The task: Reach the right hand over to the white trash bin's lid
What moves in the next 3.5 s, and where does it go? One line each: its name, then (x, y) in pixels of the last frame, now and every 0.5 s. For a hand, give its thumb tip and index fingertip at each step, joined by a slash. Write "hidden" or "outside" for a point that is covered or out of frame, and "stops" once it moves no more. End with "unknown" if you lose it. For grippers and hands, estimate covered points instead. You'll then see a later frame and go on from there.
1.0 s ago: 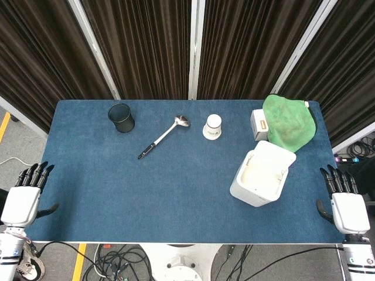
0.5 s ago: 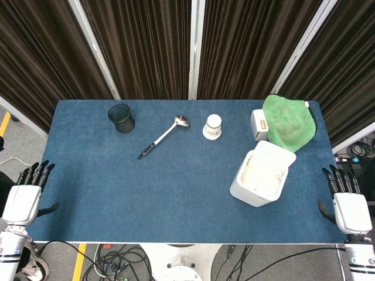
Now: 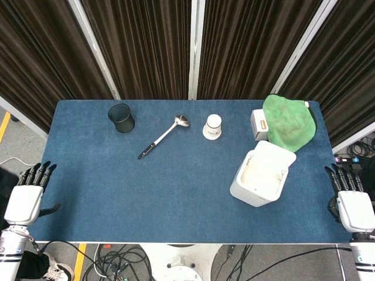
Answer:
white trash bin lid: (272, 159) (272, 159) (272, 159) (271, 161) (266, 166) (262, 173) stops
right robot hand: (334, 197)/(325, 167) (330, 179)/(316, 149) (319, 167)/(301, 140) (306, 174)/(284, 149) (293, 185)/(268, 162) (282, 195)/(255, 176) stops

